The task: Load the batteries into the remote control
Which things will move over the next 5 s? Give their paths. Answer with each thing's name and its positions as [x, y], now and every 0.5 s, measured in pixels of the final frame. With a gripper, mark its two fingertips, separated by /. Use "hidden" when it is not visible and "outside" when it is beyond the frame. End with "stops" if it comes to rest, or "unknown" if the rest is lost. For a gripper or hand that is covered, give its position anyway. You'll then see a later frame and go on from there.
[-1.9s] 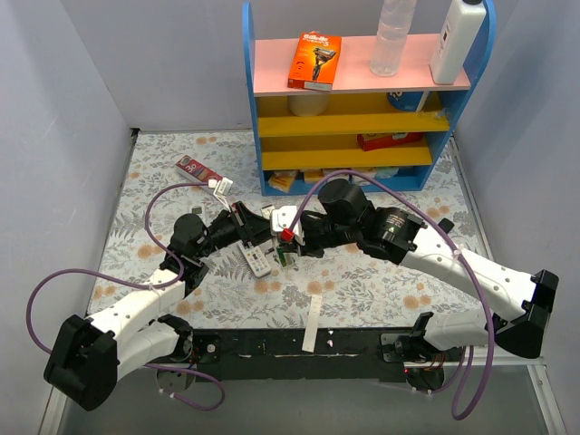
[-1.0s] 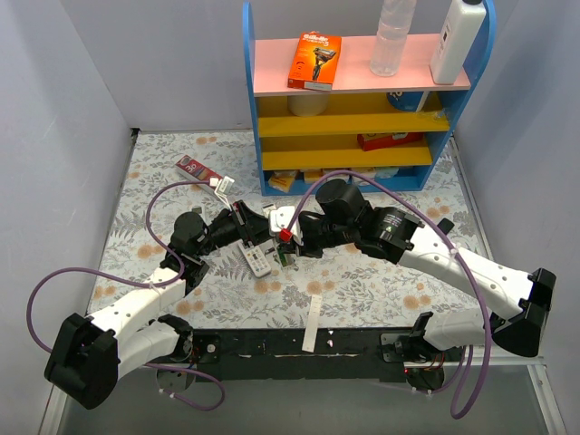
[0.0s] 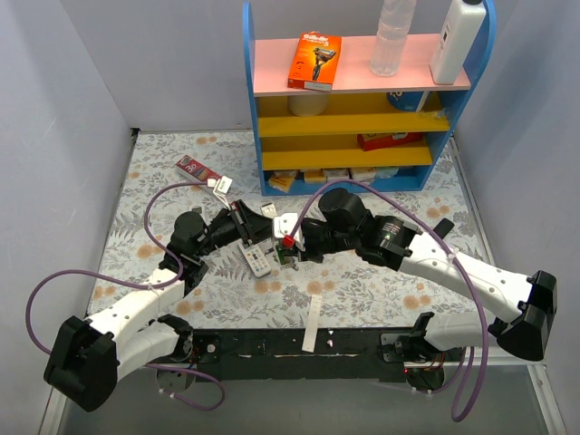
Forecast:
slim white remote control: [277, 235] [270, 236] [248, 245] [236, 250] [234, 249] [236, 248] [245, 243] [259, 239] [264, 237] [265, 240] [265, 243]
robot's left gripper: [284, 223]/[286, 223] [276, 221]/[279, 221] [243, 236]/[247, 232] [231, 240]/[235, 236] [227, 240]/[232, 236] [229, 239]/[233, 236] [241, 232]/[245, 229] [260, 226]/[263, 225] [266, 223]/[268, 222] [267, 230]/[269, 228] [268, 230]/[269, 228]

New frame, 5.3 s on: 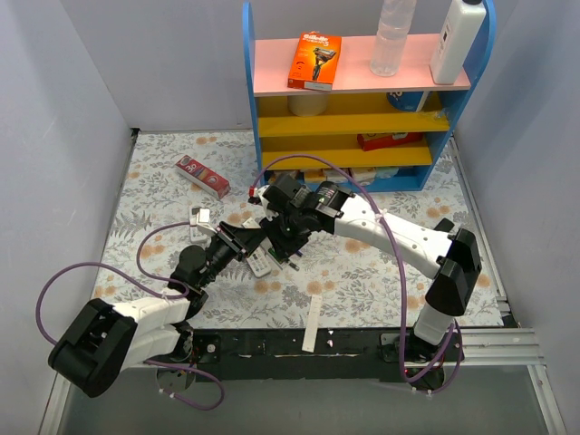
green battery: [276, 256] [280, 258] [284, 260] [285, 262] [285, 263] [285, 263] hidden hidden hidden hidden hidden
robot's left gripper: [268, 232]/[269, 229] [269, 232]/[270, 229] [276, 235]/[277, 232] stops
robot's right gripper: [278, 257]/[283, 253] [271, 242]/[277, 233] [300, 266]/[300, 258] [293, 265]/[292, 260] [291, 268]/[291, 265] [293, 268]/[292, 259] [288, 272]/[286, 262] [288, 269]/[287, 261] [288, 268]/[288, 262] [288, 265]/[288, 264] [286, 267]/[286, 267]

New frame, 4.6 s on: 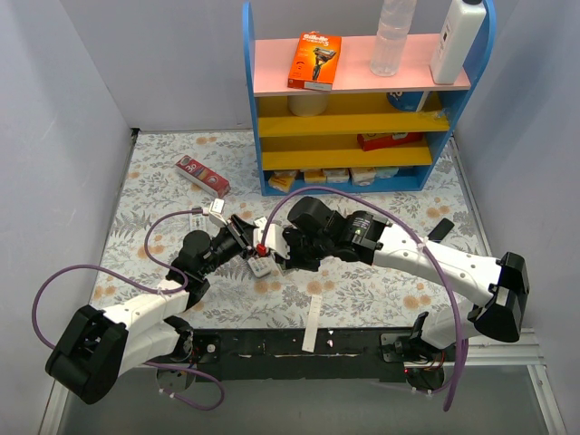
slim white remote control: [273, 247] [270, 247] [270, 244] [275, 242] [275, 239] [293, 239] [324, 244] [328, 249] stops
robot's left gripper: [279, 235]/[280, 233] [278, 238]/[280, 236] [279, 236]/[281, 233] [280, 232]/[282, 229] [279, 229]/[281, 226] [271, 229]/[280, 220] [245, 225]/[266, 215] [256, 234]/[280, 228] [277, 264]/[305, 262] [300, 290]/[334, 295] [306, 303]/[329, 308]
robot's right gripper: [288, 264]/[288, 264] [285, 270]/[285, 270] [281, 267]/[282, 262] [279, 260]/[296, 238] [273, 259]/[286, 247] [288, 255]/[295, 248] [333, 259]/[341, 254] [330, 266]/[338, 261] [328, 267]/[344, 256] [349, 233]/[377, 227] [365, 231]/[396, 229]

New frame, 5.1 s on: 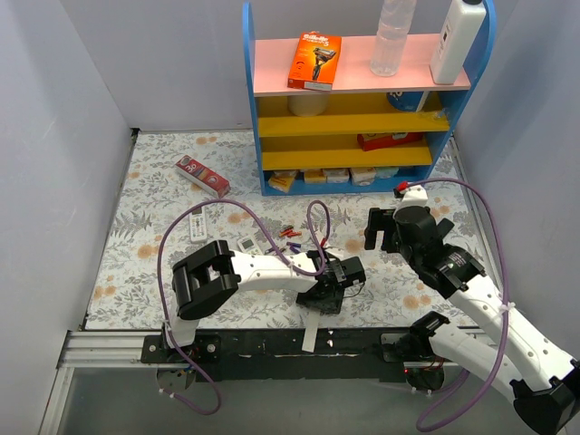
white battery cover: [312, 324] [312, 323] [313, 316] [316, 305] [320, 298] [323, 294] [325, 292] [337, 265] [347, 235] [345, 221] [339, 224]
robot's left gripper: [308, 305]/[328, 310] [309, 306]/[319, 308] [309, 302]/[318, 303] [315, 287]/[325, 288] [320, 278]/[329, 281] [326, 277]/[335, 280] [331, 274]/[339, 278] [322, 271]/[343, 279] [306, 240]/[329, 227] [322, 237]/[340, 217] [338, 223]/[352, 207]
robot's right gripper: [367, 230]/[398, 229] [369, 232]/[401, 231] [363, 231]/[394, 227] [350, 248]/[375, 243] [337, 263]/[353, 261] [333, 266]/[345, 265] [333, 266]/[339, 266] [338, 258]/[338, 258] [353, 217]/[353, 217] [349, 219]/[349, 219] [340, 227]/[340, 227]

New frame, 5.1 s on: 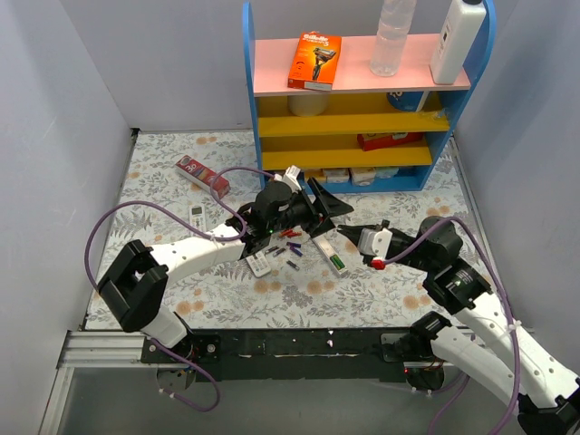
white battery cover: [336, 224] [338, 220] [328, 225] [322, 226] [321, 224] [319, 222] [320, 229] [324, 242] [327, 248] stops
robot's left gripper: [340, 223]/[352, 209] [346, 217]/[347, 215] [335, 221]/[335, 220] [328, 216]/[328, 215] [326, 218]/[327, 217] [326, 216]/[330, 212] [290, 212]/[310, 200] [250, 224]/[275, 213] stops
robot's right gripper: [337, 227]/[337, 227] [327, 246]/[328, 236] [332, 252]/[347, 219] [320, 239]/[340, 230] [311, 242]/[329, 239] [320, 239]/[327, 238] [334, 255]/[340, 251] [336, 262]/[341, 258] [336, 265]/[342, 262] [336, 265]/[341, 262] [335, 267]/[346, 262]

